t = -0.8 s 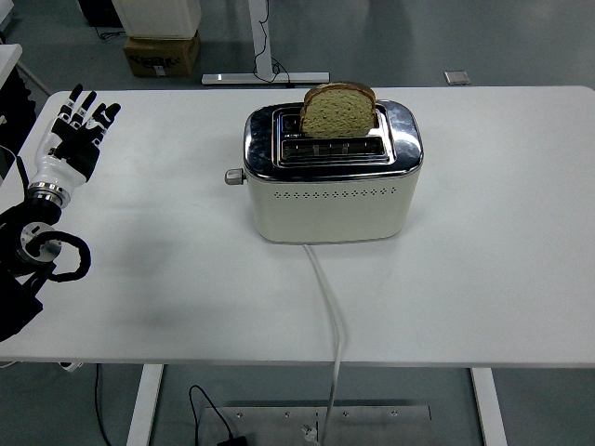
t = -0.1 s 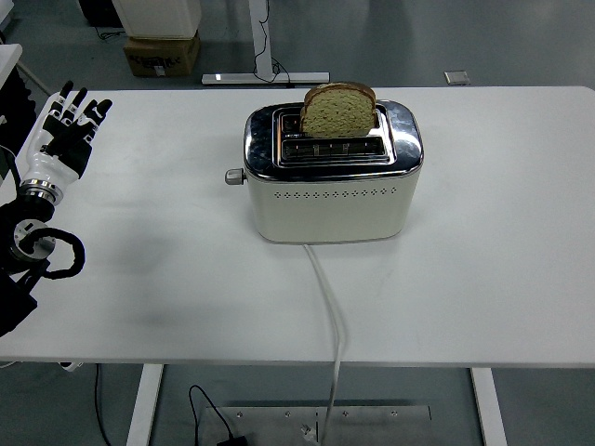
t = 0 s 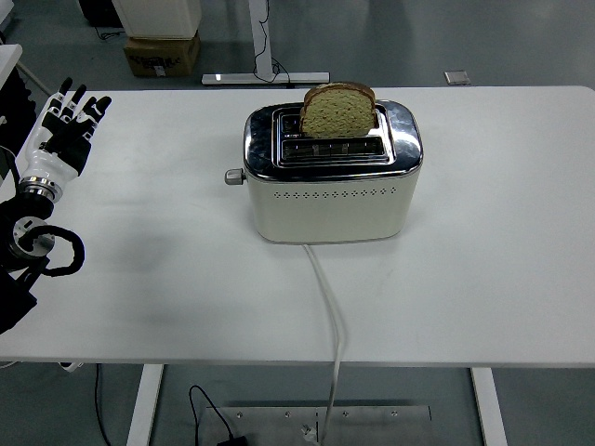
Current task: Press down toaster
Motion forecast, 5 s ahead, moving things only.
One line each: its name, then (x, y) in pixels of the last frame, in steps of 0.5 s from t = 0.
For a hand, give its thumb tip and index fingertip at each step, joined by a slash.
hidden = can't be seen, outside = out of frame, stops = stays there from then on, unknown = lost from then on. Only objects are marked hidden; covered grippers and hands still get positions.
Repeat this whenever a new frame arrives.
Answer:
black and white robot hand: (109, 99)/(70, 79) (110, 97)/(71, 76) (105, 98)/(63, 69) (103, 101)/(60, 66) (104, 117)/(62, 70) (116, 139)/(87, 74) (138, 173)/(134, 95) (147, 210)/(167, 129) (154, 239)/(190, 159) (172, 244)/(210, 165) (182, 248)/(221, 170)

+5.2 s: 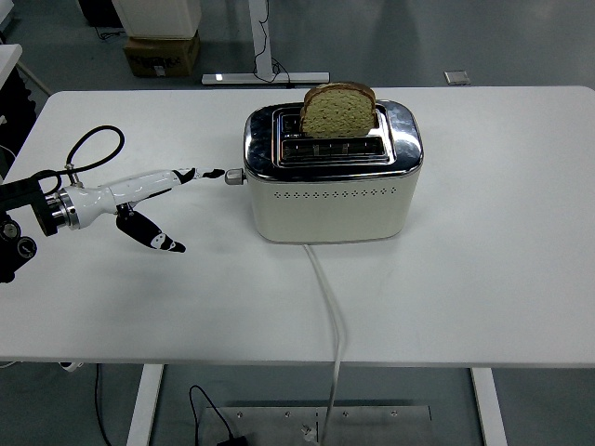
slice of bread: (338, 114) (338, 116) (338, 121) (338, 126) (338, 130) (338, 134) (339, 131) (340, 118) stops
silver toaster lever: (234, 177) (235, 178) (236, 183) (237, 186) (238, 191) (239, 196) (238, 192) (235, 179) stops
black and white robot hand: (185, 250)/(224, 172) (193, 255)/(233, 177) (197, 260)/(236, 182) (198, 263)/(237, 185) (195, 268)/(234, 190) (195, 275)/(232, 197) (190, 268)/(219, 195) (176, 235)/(191, 155) (145, 166)/(128, 89) (122, 127)/(83, 65) (111, 106)/(70, 76)

